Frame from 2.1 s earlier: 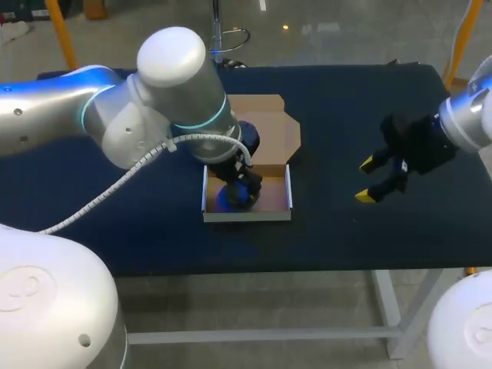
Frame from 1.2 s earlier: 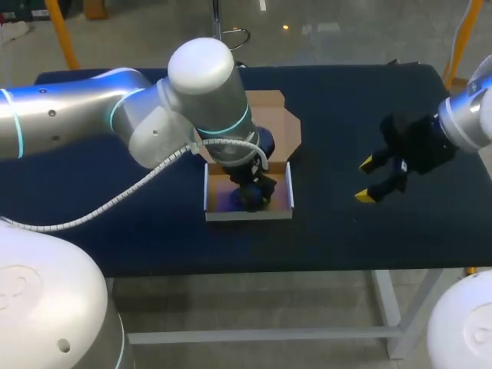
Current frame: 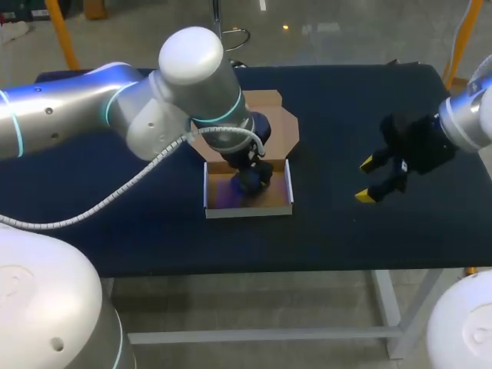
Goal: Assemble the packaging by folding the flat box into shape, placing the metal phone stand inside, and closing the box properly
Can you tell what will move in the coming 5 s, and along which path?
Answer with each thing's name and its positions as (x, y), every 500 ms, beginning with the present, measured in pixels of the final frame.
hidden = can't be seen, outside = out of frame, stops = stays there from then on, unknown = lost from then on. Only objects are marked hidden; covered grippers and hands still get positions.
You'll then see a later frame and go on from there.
white cardboard mailer box: (246, 155) (246, 155) (246, 155) (246, 155) (246, 155) (246, 155) (246, 155) (246, 155) (246, 155) (245, 159) (245, 168)
dark metal phone stand: (249, 181) (250, 184) (248, 188) (248, 188) (248, 188) (248, 188) (248, 188) (248, 188) (248, 188) (249, 192) (249, 201)
robot's left gripper: (253, 173) (252, 177) (251, 180) (249, 179) (247, 180) (246, 178) (248, 177) (249, 184) (245, 197) (250, 209) (249, 222)

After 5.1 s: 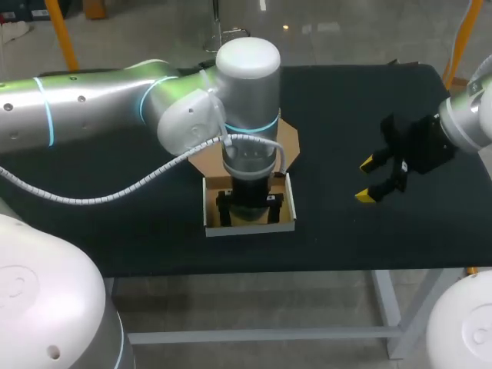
robot's left gripper: (249, 225) (248, 235) (253, 216) (233, 192) (206, 169) (191, 159) (186, 154) (172, 152) (176, 151) (189, 152) (201, 152)
robot's right gripper: (366, 180) (366, 180) (366, 180) (366, 180) (366, 180) (366, 180) (364, 177) (356, 162) (348, 143) (338, 134) (332, 129)

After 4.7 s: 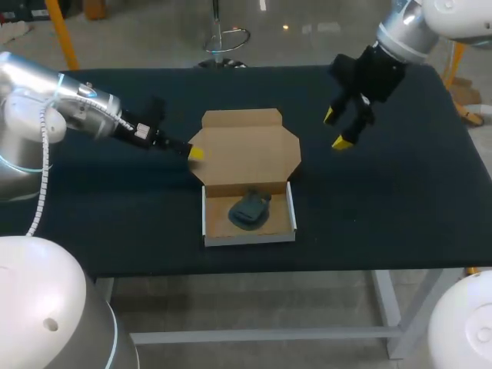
robot's left gripper: (193, 152) (203, 151) (207, 151) stops
robot's right gripper: (335, 131) (332, 129) (332, 128) (331, 129) (328, 129) (328, 130) (328, 130) (326, 127) (327, 120) (322, 116) (317, 113)

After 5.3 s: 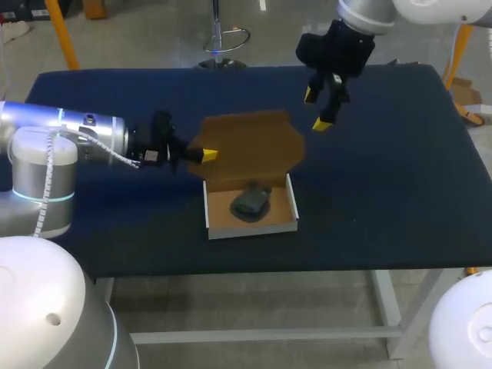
robot's right gripper: (315, 110) (313, 109) (310, 107) (299, 94) (278, 83) (259, 89) (251, 100) (249, 107) (249, 115) (250, 123) (250, 127)

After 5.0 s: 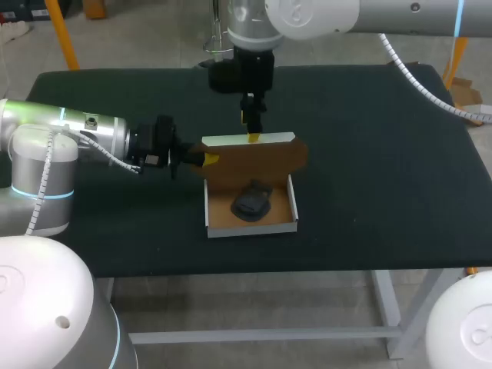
white cardboard mailer box: (250, 184) (250, 184) (250, 183) (250, 182) (250, 183) (251, 184) (251, 184) (251, 184) (251, 188) (251, 193) (250, 196)
robot's left gripper: (212, 156) (212, 156) (212, 155) (211, 155) (211, 155) (212, 155) (212, 155) (212, 155) (213, 160) (214, 166) (213, 169)
robot's right gripper: (250, 127) (250, 131) (249, 135) (247, 136) (247, 133) (255, 112) (264, 104) (268, 107) (276, 107) (283, 107) (287, 120)

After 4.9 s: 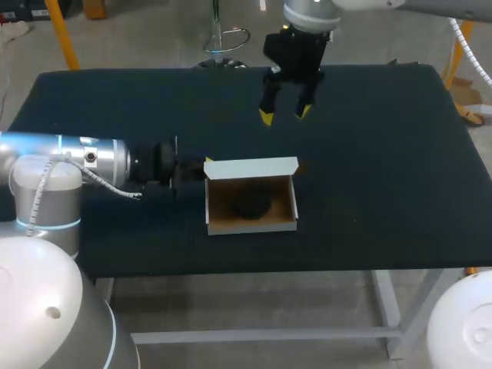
robot's left gripper: (213, 168) (212, 171) (211, 174) (211, 178) (213, 181) (212, 183) (212, 185) (212, 186) (210, 187) (201, 187) (177, 193)
robot's right gripper: (286, 115) (292, 130) (292, 135) (294, 146) (294, 152) (295, 163) (295, 169) (295, 172) (296, 179) stops

